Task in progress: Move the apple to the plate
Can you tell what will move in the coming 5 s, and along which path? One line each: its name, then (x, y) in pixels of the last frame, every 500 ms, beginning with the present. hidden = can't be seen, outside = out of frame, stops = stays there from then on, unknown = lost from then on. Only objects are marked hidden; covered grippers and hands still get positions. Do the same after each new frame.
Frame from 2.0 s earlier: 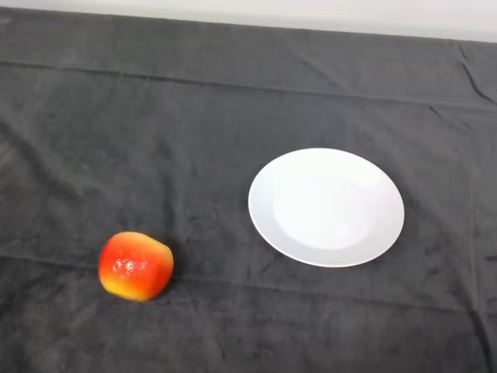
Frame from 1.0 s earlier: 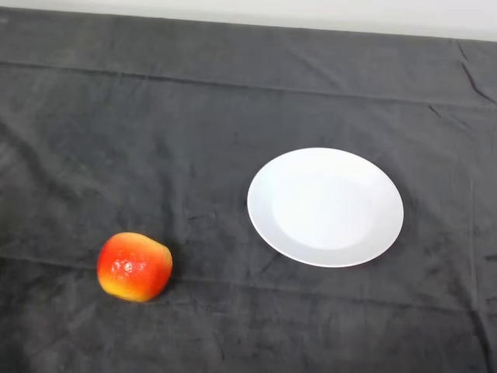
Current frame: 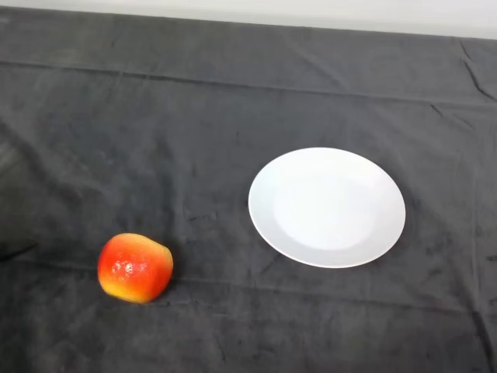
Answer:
red and yellow apple: (135, 267) (135, 267) (135, 267) (134, 271) (144, 284) (151, 283) (151, 276) (167, 275) (171, 274) (172, 238) (210, 190)
robot's left hand: outside outside (15, 176) (49, 162) (109, 199) (129, 228) (155, 240) (176, 259) (189, 284) (192, 246) (232, 199)

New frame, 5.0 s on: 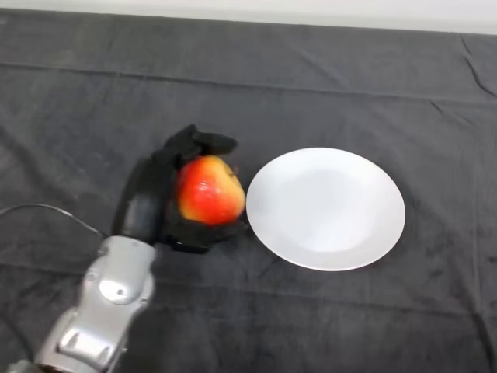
red and yellow apple: (210, 190) (251, 194) (284, 188) (305, 186) (318, 188) (320, 197) (312, 200) (318, 198) stops
robot's left hand: (232, 199) (275, 202) (307, 199) (328, 198) (340, 202) (320, 188) (309, 173) (232, 104) (100, 153) outside outside

